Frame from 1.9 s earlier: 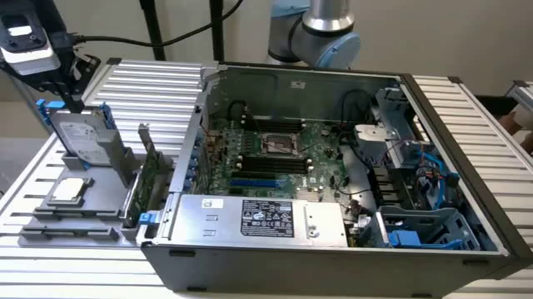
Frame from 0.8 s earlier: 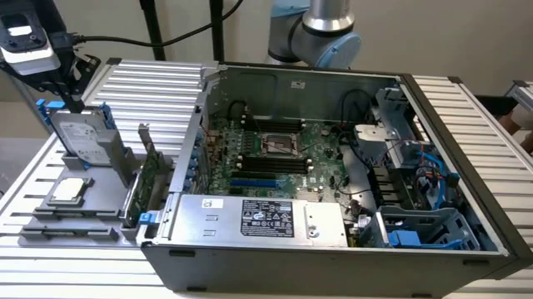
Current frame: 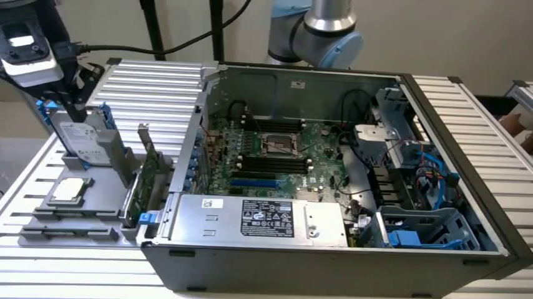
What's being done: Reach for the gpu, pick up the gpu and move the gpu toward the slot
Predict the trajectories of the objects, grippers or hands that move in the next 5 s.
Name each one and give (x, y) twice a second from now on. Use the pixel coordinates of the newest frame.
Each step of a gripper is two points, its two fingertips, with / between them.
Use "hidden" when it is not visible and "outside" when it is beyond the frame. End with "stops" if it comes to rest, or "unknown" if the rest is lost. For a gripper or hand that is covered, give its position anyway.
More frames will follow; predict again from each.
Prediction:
black two-finger gripper: (77, 121)/(83, 120) (88, 127)/(94, 126) (99, 133)/(105, 131) (109, 139)/(115, 137) (117, 146)/(123, 145) (119, 149)/(125, 147) (120, 150)/(126, 149) (120, 150)/(126, 149) (118, 150)/(127, 149) (114, 150)/(131, 148) (108, 148)/(136, 147)

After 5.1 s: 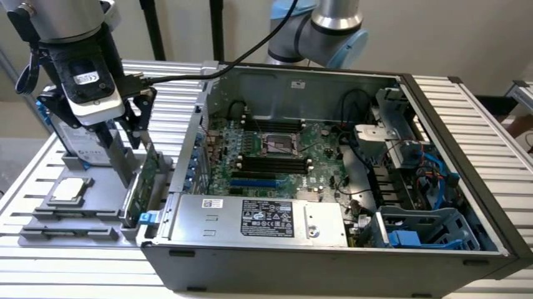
black two-finger gripper: (107, 148)/(137, 147) (107, 153)/(137, 152) (108, 159)/(137, 156) (108, 164)/(137, 161) (110, 169)/(138, 165) (113, 173)/(141, 169) (116, 177)/(144, 173) (119, 180)/(146, 176) (122, 183)/(148, 179) (124, 186)/(150, 181) (126, 188)/(152, 184)

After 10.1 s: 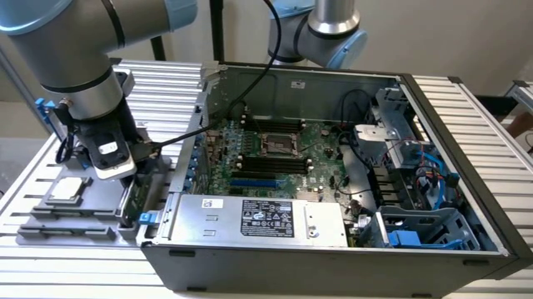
green graphics card: (137, 183) (135, 182) (134, 182) (133, 181) (132, 180) (131, 179) (130, 179) (126, 172) (122, 165) (121, 159) (122, 153)
black two-finger gripper: (132, 189)/(142, 187) (131, 189)/(141, 186) (130, 188)/(139, 185) (129, 185)/(138, 183) (128, 183)/(137, 181) (126, 180)/(136, 178) (125, 178)/(135, 176) (121, 169)/(131, 168) (118, 160)/(128, 158) (117, 150)/(128, 149) (117, 140)/(129, 139)

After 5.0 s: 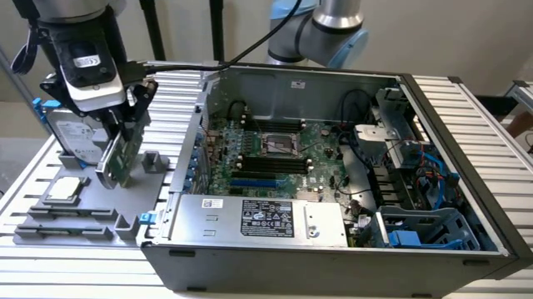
green graphics card: (122, 153) (129, 142) (137, 132) (149, 124) (163, 117) (181, 113) (198, 113) (216, 114) (234, 115) (253, 115) (272, 116)
black two-finger gripper: (117, 140)/(129, 139) (123, 128)/(136, 127) (130, 116)/(143, 115) (143, 107)/(157, 106) (158, 100)/(172, 100) (176, 97)/(191, 97) (194, 98)/(209, 98) (212, 99)/(227, 99) (230, 99)/(245, 99) (248, 99)/(263, 100) (266, 100)/(281, 100)

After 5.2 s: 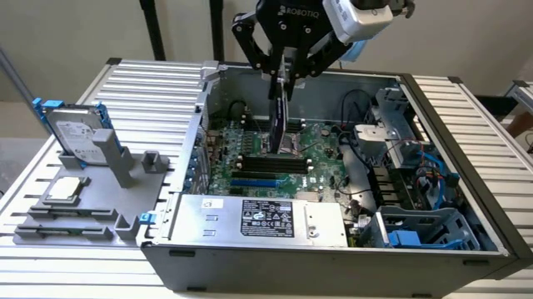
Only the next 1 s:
green graphics card: (279, 116) (284, 116) (290, 115)
black two-finger gripper: (273, 100)/(288, 100) (278, 99)/(293, 100) (284, 98)/(299, 100)

